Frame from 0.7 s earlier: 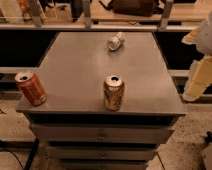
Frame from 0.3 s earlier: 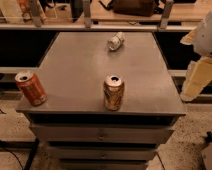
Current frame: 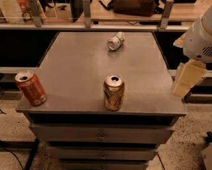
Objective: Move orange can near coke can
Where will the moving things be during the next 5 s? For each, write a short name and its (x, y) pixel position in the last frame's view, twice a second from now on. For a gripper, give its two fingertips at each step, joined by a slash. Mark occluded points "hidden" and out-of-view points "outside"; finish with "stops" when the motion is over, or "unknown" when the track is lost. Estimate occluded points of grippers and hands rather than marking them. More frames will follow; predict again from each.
orange can: (114, 93) (114, 93) (114, 93) (114, 93) (114, 93) (113, 92) (113, 91) (111, 92) (109, 90) (103, 85) (88, 74)
robot gripper: (175, 97)/(174, 44) (160, 98)/(160, 50) (146, 99)/(144, 53) (133, 100)/(130, 55) (124, 103)/(119, 57) (118, 100)/(114, 66) (112, 97)/(110, 75) (111, 98)/(109, 76) (108, 96)/(106, 75) (103, 91)/(100, 70) (89, 78)/(85, 59)

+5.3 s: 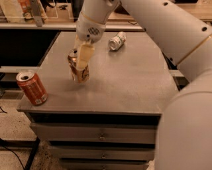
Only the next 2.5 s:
orange can: (79, 66) (67, 60) (60, 63) (56, 70) (53, 73) (52, 74)
robot gripper: (79, 68)/(75, 51) (68, 62)/(64, 46) (61, 66)/(57, 49) (56, 73)/(51, 55) (54, 76)/(49, 59) (52, 77)/(47, 60)

